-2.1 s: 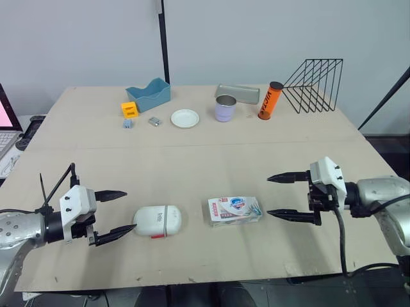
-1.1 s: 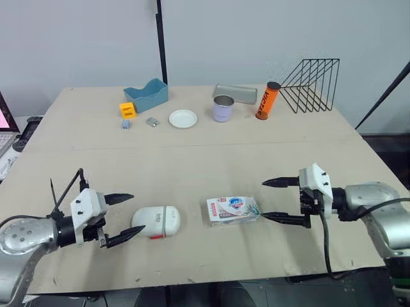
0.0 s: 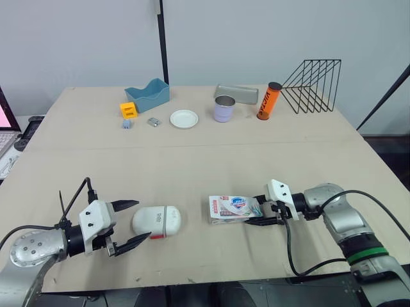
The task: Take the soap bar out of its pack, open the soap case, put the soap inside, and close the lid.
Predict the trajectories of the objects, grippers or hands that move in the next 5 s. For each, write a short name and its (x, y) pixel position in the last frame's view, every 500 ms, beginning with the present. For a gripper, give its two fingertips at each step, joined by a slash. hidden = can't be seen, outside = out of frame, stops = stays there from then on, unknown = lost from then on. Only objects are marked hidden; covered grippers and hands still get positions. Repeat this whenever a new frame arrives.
white printed soap pack: (236, 209) (236, 210) (249, 205) (268, 205) (286, 209) (307, 211) (309, 151) (304, 155) stops
pink soap bar: hidden (225, 212) (234, 206) (249, 208) (259, 214) stops
left gripper: (140, 202)/(152, 232) (142, 195)/(154, 226) (164, 189)/(170, 221) (174, 188)/(177, 220) (175, 189)/(179, 221) (174, 190)/(177, 223) (172, 189)/(175, 221) (170, 187)/(174, 219) (145, 199)/(151, 229) (148, 204)/(151, 235) (151, 209)/(152, 241)
right gripper: (245, 201)/(243, 221) (249, 204)/(247, 217) (261, 200)/(259, 214) (282, 200)/(280, 213) (301, 201)/(300, 214) (324, 205)/(323, 217) (320, 153)/(317, 162) (331, 153)/(311, 165) (259, 164)/(258, 195) (248, 173)/(248, 206) (237, 183)/(238, 216)

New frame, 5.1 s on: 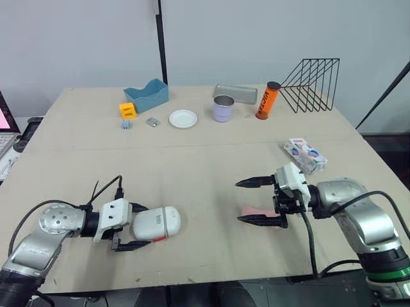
white soap case body with red tab: (151, 224) (151, 223) (151, 223) (155, 209) (173, 201) (179, 199) (183, 198) (183, 198) (184, 201) (182, 202) (178, 206)
white soap case lid: (173, 221) (173, 220) (174, 220) (178, 207) (196, 198) (203, 196) (207, 195) (206, 194) (206, 198) (212, 198) (227, 190)
left gripper: (151, 210)/(152, 242) (152, 210)/(152, 240) (153, 210)/(153, 239) (158, 197)/(158, 224) (175, 188)/(177, 217) (181, 186)/(183, 215) (184, 184)/(186, 214) (184, 184)/(186, 214) (185, 188)/(186, 217) (183, 189)/(184, 218) (179, 193)/(179, 222)
right gripper: (234, 185)/(236, 218) (235, 187)/(236, 221) (235, 186)/(236, 221) (235, 168)/(229, 193) (215, 183)/(212, 185) (202, 190)/(198, 189) (195, 194)/(191, 192) (196, 194)/(193, 191) (197, 198)/(194, 194) (203, 197)/(201, 194) (217, 190)/(215, 187)

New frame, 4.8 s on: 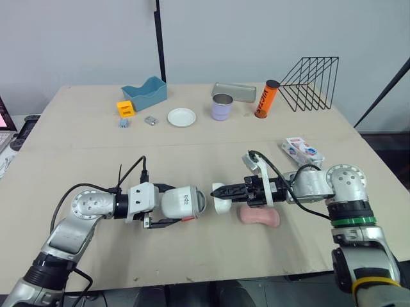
white soap case body with red tab: (180, 203) (175, 210) (177, 213) (182, 214) (184, 212) (182, 207) (180, 204) (192, 205) (198, 208) (181, 208) (154, 212)
white soap case lid: (222, 198) (235, 180) (309, 197) (332, 210) (324, 209) (321, 210) stops
grey ribbed soap tray: (186, 203) (180, 210) (183, 213) (188, 214) (190, 213) (187, 208) (184, 205) (196, 206) (209, 211) (209, 213) (208, 217)
left gripper: (181, 190)/(181, 219) (176, 198)/(176, 226) (179, 200)/(178, 230) (184, 201)/(183, 231) (185, 199)/(185, 230) (183, 195)/(183, 224) (181, 192)/(180, 220) (192, 194)/(190, 220) (198, 198)/(195, 221) (181, 197)/(177, 222) (156, 200)/(153, 227)
right gripper: (212, 197)/(210, 194) (225, 180)/(223, 177) (297, 198)/(295, 194) (318, 210)/(316, 207) (310, 187)/(302, 190) (281, 163)/(269, 182) (240, 179)/(239, 209) (241, 182)/(242, 214) (242, 180)/(241, 211) (238, 180)/(238, 210) (232, 179)/(234, 213)

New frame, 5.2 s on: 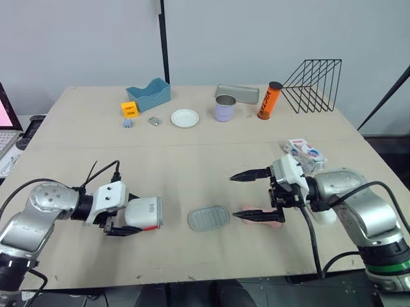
left gripper: (145, 201)/(143, 230) (143, 207)/(140, 233) (142, 205)/(140, 232) (142, 203)/(139, 231) (140, 195)/(140, 225) (158, 172)/(165, 205) (170, 176)/(177, 209) (180, 186)/(185, 219) (187, 194)/(191, 228) stops
right gripper: (229, 179)/(232, 214) (227, 181)/(231, 216) (227, 181)/(231, 216) (227, 181)/(231, 217) (227, 181)/(231, 217) (233, 177)/(236, 211) (244, 183)/(246, 215) (255, 191)/(257, 222) (264, 199)/(266, 229) (262, 205)/(263, 231) (261, 205)/(261, 224)

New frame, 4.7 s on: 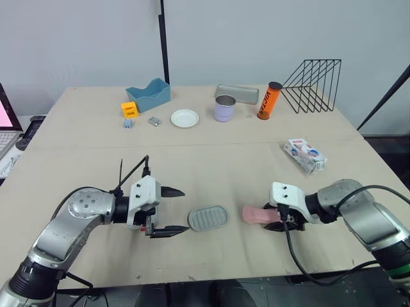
pink soap bar: (262, 216) (258, 210) (251, 210) (250, 210) (250, 210) (246, 206) (224, 202) (208, 212) (208, 214) stops
left gripper: (185, 194)/(190, 228) (184, 193)/(189, 225) (176, 190)/(181, 222) (174, 191)/(179, 222) (174, 190)/(179, 222) (173, 188)/(178, 220) (172, 188)/(177, 219) (170, 189)/(176, 220) (166, 189)/(172, 220) (163, 188)/(169, 220) (154, 189)/(161, 219)
right gripper: (262, 208)/(263, 227) (259, 202)/(259, 221) (248, 196)/(249, 215) (248, 195)/(250, 222) (250, 199)/(250, 222) (243, 199)/(243, 215) (220, 194)/(223, 211) (206, 202)/(212, 220) (209, 199)/(215, 222) (212, 196)/(218, 223) (215, 195)/(223, 227)

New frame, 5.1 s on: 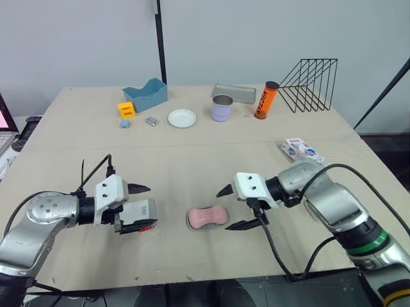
pink soap bar: (208, 217) (208, 217) (208, 217) (208, 217) (208, 217) (208, 217) (208, 217) (208, 217) (208, 217) (210, 216) (229, 210)
white soap case body with red tab: (138, 216) (138, 216) (138, 216) (140, 217) (143, 216) (146, 218) (153, 218) (157, 215) (157, 214) (157, 213) (163, 213)
grey ribbed soap tray: (208, 218) (208, 218) (208, 218) (208, 218) (208, 218) (208, 218) (208, 218) (207, 219) (207, 218) (209, 217) (229, 212)
left gripper: (151, 189)/(158, 219) (135, 198)/(140, 227) (133, 201)/(137, 230) (140, 205)/(142, 233) (144, 204)/(145, 232) (147, 206)/(149, 234) (154, 205)/(156, 234) (157, 203)/(158, 233) (157, 201)/(159, 231) (157, 201)/(159, 230) (163, 200)/(165, 228)
right gripper: (216, 196)/(225, 228) (215, 187)/(221, 221) (213, 186)/(217, 219) (213, 185)/(215, 218) (214, 188)/(216, 220) (216, 199)/(220, 230) (215, 203)/(218, 234) (212, 202)/(214, 231) (213, 205)/(215, 231) (215, 206)/(217, 228) (234, 201)/(237, 221)

